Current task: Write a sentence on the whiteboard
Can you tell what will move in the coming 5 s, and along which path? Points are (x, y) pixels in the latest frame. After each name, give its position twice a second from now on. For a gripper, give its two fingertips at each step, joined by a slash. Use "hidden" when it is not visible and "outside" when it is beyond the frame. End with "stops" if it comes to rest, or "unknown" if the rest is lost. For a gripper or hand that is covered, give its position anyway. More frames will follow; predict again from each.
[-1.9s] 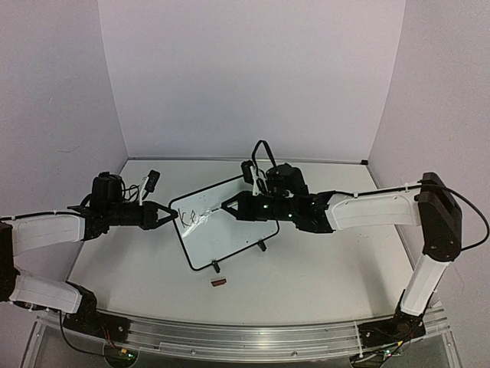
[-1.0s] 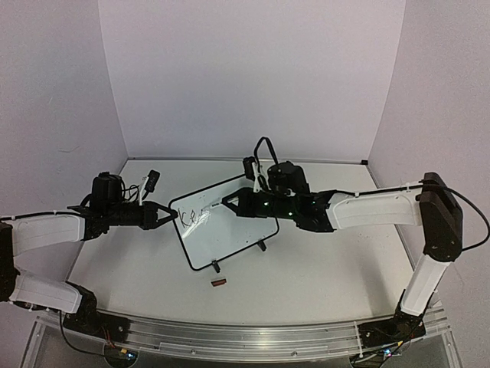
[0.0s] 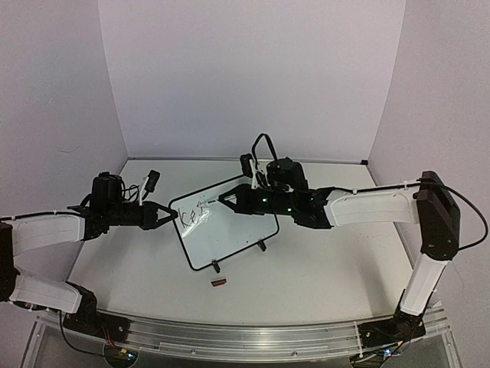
white marker pen: (217, 201) (220, 208) (224, 206) (225, 201) (224, 200) (226, 210) (228, 205) (229, 200) stops
right gripper: (219, 196)/(219, 200) (222, 204)/(222, 208) (226, 202)/(226, 206) (227, 197)/(227, 201) (227, 196)/(227, 200) (229, 205)/(229, 209) (231, 200)/(231, 205) (231, 195)/(231, 200) stops

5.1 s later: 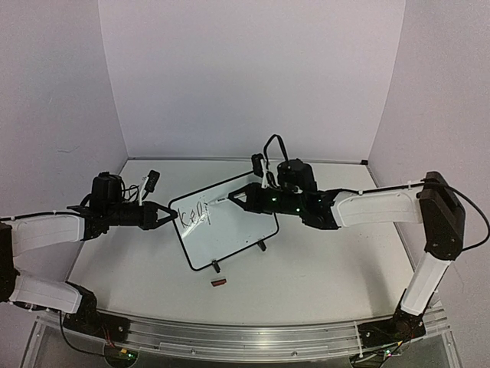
white marker pen: (226, 199) (229, 202) (229, 204) (237, 192) (241, 192) (238, 199) (238, 199) (240, 196) (241, 191) (240, 193) (240, 199)
right gripper: (229, 194)/(228, 199) (231, 197)/(231, 201) (231, 200)/(231, 204) (239, 187)/(238, 192) (244, 187)/(243, 192) (241, 195)/(240, 199) (241, 195)/(240, 199) (243, 192)/(242, 196) (243, 187)/(243, 191) (243, 189)/(242, 193) (243, 195)/(243, 199)

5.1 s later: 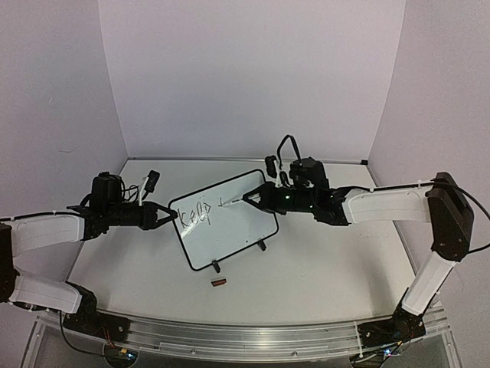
white marker pen: (240, 199) (242, 206) (243, 196) (244, 184) (245, 193) (246, 202) (247, 200) (248, 198) (249, 196) (251, 205) (253, 197)
right gripper: (243, 195)/(243, 199) (245, 202)/(244, 206) (246, 192)/(245, 196) (247, 180)/(247, 184) (248, 189)/(247, 193) (249, 198)/(248, 202) (250, 196)/(249, 200) (251, 194)/(250, 198) (252, 192)/(251, 196) (254, 201)/(254, 205) (256, 193)/(255, 197)

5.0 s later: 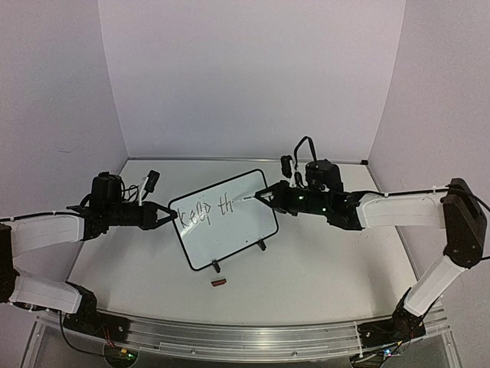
white marker pen: (253, 197) (252, 200) (253, 198) (253, 197) (254, 196) (253, 197) (253, 200) (254, 202) (260, 195) (274, 180) (270, 181)
right gripper: (256, 192)/(255, 197) (255, 195)/(254, 200) (256, 193)/(255, 198) (256, 193)/(255, 197) (257, 192)/(256, 196) (256, 193)/(255, 197) (256, 195)/(256, 199) (257, 198)/(256, 202) (263, 191)/(262, 195) (277, 175)/(275, 180) (273, 177)/(273, 181)

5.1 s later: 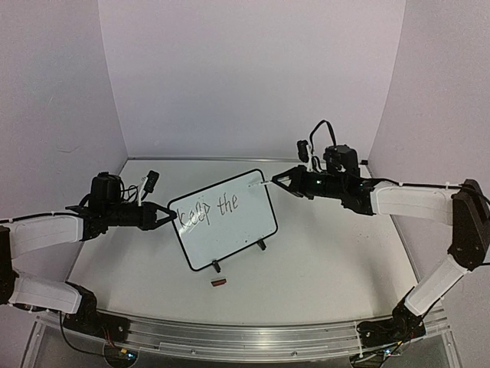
white marker pen: (269, 182) (267, 180) (263, 175) (264, 191) (264, 204) (263, 195) (262, 191) (262, 191) (266, 188) (269, 186) (271, 185)
right gripper: (273, 177)/(272, 181) (271, 176)/(270, 179) (267, 170)/(265, 174) (268, 185)/(267, 190) (267, 198)/(267, 202) (266, 190)/(266, 195) (266, 187)/(265, 191) (266, 186)/(265, 190) (269, 184)/(269, 188) (272, 182)/(271, 186) (275, 180)/(273, 184)

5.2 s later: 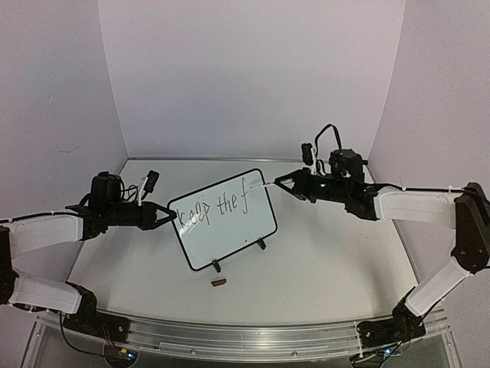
white marker pen: (272, 184) (268, 192) (267, 194) (266, 192) (267, 190) (268, 191) (269, 194) (271, 192) (270, 184) (268, 185) (266, 186)
right gripper: (276, 179)/(274, 183) (272, 187)/(270, 192) (270, 188)/(269, 193) (269, 186)/(269, 191) (270, 185)/(269, 190) (271, 186)/(270, 190) (272, 189)/(271, 193) (274, 187)/(273, 191) (274, 179)/(273, 183) (271, 180)/(270, 184) (269, 180)/(268, 185)

